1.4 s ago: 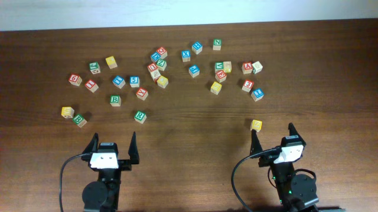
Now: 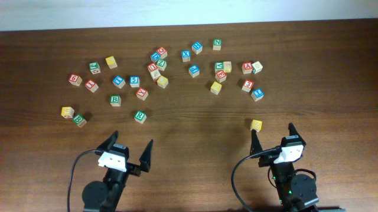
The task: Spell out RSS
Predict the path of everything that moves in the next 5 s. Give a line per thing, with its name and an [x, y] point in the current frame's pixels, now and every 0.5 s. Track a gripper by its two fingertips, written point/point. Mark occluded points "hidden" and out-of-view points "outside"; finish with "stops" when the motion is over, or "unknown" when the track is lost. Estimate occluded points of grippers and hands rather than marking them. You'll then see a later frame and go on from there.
green R block: [140, 117] hidden hidden hidden hidden hidden hidden hidden hidden [161, 105] [161, 105]
robot's left gripper: [120, 132]/[149, 141] [110, 119]/[140, 121] [118, 107]/[146, 108] [131, 111]/[149, 117] [139, 113]/[145, 114] [158, 100]/[163, 100] [158, 104]/[163, 103] [158, 103]/[163, 102] [154, 103]/[168, 101] [122, 80]/[157, 78] [96, 133]/[133, 129]
robot's right gripper: [254, 131]/[284, 126] [254, 131]/[284, 127] [254, 131]/[284, 127] [254, 131]/[284, 127] [254, 131]/[284, 127] [254, 131]/[284, 127] [254, 131]/[284, 127] [254, 131]/[284, 127] [254, 131]/[284, 127] [254, 131]/[284, 127] [237, 140]/[259, 132]

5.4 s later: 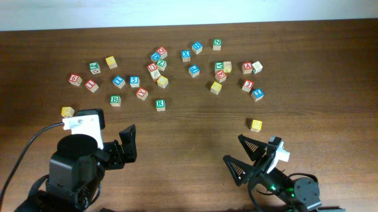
yellow S block: [216, 88] [216, 88] hidden hidden hidden hidden hidden hidden hidden hidden [175, 103]
robot's right gripper: [225, 156]/[238, 141] [205, 102]/[226, 91] [206, 90]/[217, 72] [207, 99]/[215, 85] [210, 94]/[214, 88] [211, 92]/[213, 90] [175, 106]/[178, 106] [173, 100]/[176, 100] [174, 102]/[176, 101] [170, 102]/[177, 101] [172, 88]/[182, 88]

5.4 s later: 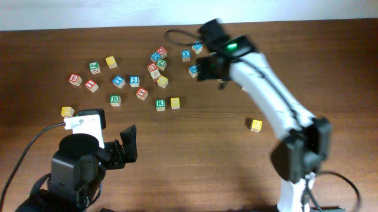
yellow S block: [256, 125] [256, 125] hidden hidden hidden [193, 75] [190, 92] [189, 95] [188, 98] [188, 100] hidden
robot's right gripper: [206, 74]/[235, 73] [256, 112]/[286, 119] [246, 125]/[268, 131] [249, 125]/[259, 127] [245, 114]/[248, 114] [192, 80]/[193, 78] [189, 98]/[189, 96] [191, 101]/[191, 99] [187, 101]/[187, 100] [187, 107]/[186, 98] [187, 110]/[185, 93]

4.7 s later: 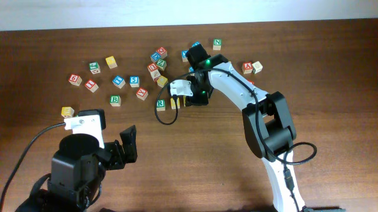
robot's left gripper: [96, 134]/[133, 130] [96, 134]/[133, 130] [96, 134]/[133, 130] [96, 133]/[133, 129] [99, 130]/[133, 127] [145, 93]/[145, 93] [142, 102]/[142, 102] [150, 105]/[150, 105] [154, 103]/[154, 103] [157, 103]/[157, 103] [161, 103]/[161, 103]
robot's right gripper: [187, 105]/[186, 99] [185, 108]/[185, 85] [182, 96]/[201, 82] [211, 97]/[236, 86] [219, 88]/[224, 86] [214, 82]/[214, 82] [212, 94]/[213, 94] [207, 100]/[207, 100] [194, 103]/[194, 103] stops

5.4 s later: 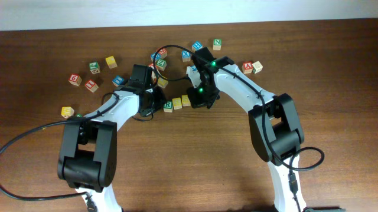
robot's left gripper: [163, 104]/[163, 104] [166, 105]/[166, 105] [166, 104]/[166, 104] [144, 96]/[144, 96] [164, 120]/[164, 120] [169, 117]/[169, 117] [172, 115]/[172, 115] [173, 111]/[173, 111] [174, 110]/[174, 110] stops
robot's right gripper: [193, 106]/[193, 106] [193, 102]/[193, 102] [194, 105]/[195, 105] [198, 87]/[198, 87] [217, 56]/[217, 56] stops

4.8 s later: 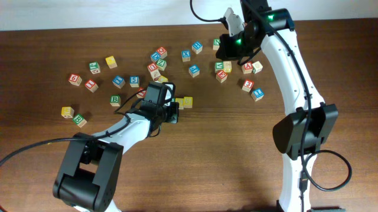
robot's left gripper: [175, 109]/[175, 109] [179, 112]/[179, 112] [188, 113]/[188, 113] [186, 111]/[186, 111] [184, 112]/[184, 112] [184, 110]/[184, 110] [140, 112]/[140, 112] [120, 146]/[137, 150] [112, 150]/[147, 157] [87, 157]/[122, 155] [98, 139]/[131, 138]
robot's right gripper: [217, 57]/[217, 57] [217, 57]/[217, 57] [217, 57]/[217, 57] [217, 57]/[217, 57] [217, 57]/[217, 57] [217, 57]/[217, 57] [247, 73]/[247, 73] [297, 171]/[308, 165] [285, 187]/[322, 165] stops

